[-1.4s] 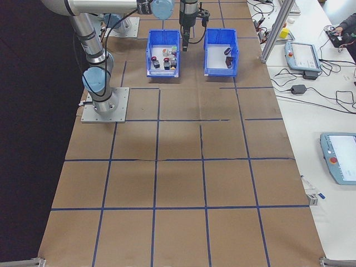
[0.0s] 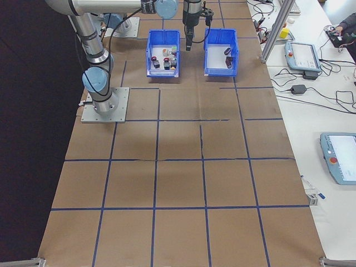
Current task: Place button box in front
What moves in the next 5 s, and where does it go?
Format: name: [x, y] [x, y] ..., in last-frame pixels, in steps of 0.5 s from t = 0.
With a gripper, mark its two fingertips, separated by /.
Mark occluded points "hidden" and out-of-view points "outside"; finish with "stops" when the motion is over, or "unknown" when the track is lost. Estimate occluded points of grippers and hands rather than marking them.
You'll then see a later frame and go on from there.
robot's left gripper: outside outside outside [159, 4]/[170, 8] [144, 22]/[157, 25] [143, 32]/[156, 33] [143, 39]/[156, 40] [141, 41]/[154, 43] [144, 45]/[156, 46] [146, 48]/[154, 50] [147, 51]/[149, 51]
robot's right gripper: [189, 40]/[188, 51] [198, 37]/[199, 47] [204, 33]/[211, 43] [207, 31]/[220, 38] [208, 33]/[223, 36] [212, 33]/[226, 33] [212, 34]/[227, 33] [207, 33]/[221, 34] [202, 37]/[215, 38] [198, 43]/[211, 44] [203, 47]/[207, 47]

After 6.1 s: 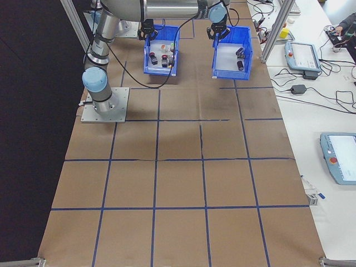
blue bin with push buttons: [161, 50] [179, 47] [196, 44] [206, 48] [216, 51] [224, 55] [223, 55] stops
blue bin with dark cylinders: [232, 53] [228, 68] [224, 83] [214, 86] [203, 89] [193, 91] [183, 89] [176, 84] [173, 75] [170, 66] [168, 59]
robot's left gripper: [149, 46]/[149, 46] [161, 39]/[161, 39] [184, 37]/[184, 37] [203, 47]/[203, 47] [208, 52]/[208, 52] [208, 53]/[208, 53] [203, 54]/[210, 53] [202, 49]/[212, 48] [199, 32]/[212, 31] [189, 3]/[200, 7] outside
robot's right gripper: [215, 45]/[216, 45] [215, 59]/[216, 59] [204, 74]/[205, 74] [190, 81]/[191, 81] [185, 83]/[186, 83] [175, 82]/[176, 82] [166, 80]/[167, 80] [161, 72]/[162, 72] [158, 65]/[159, 65] [155, 59]/[156, 59] [153, 53]/[154, 53]

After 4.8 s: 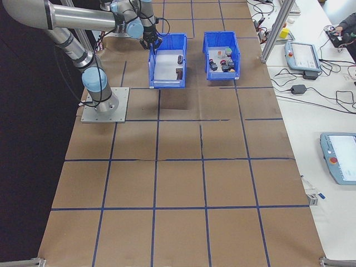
robot's right gripper: [153, 55]/[154, 55] [152, 52]/[153, 52] [151, 54]/[153, 54] [145, 53]/[157, 52] [146, 48]/[160, 48] [149, 36]/[164, 37] [162, 43]/[176, 47] [175, 43]/[183, 51] [189, 37]/[189, 49] [195, 41]/[194, 52] [194, 43]/[193, 54]

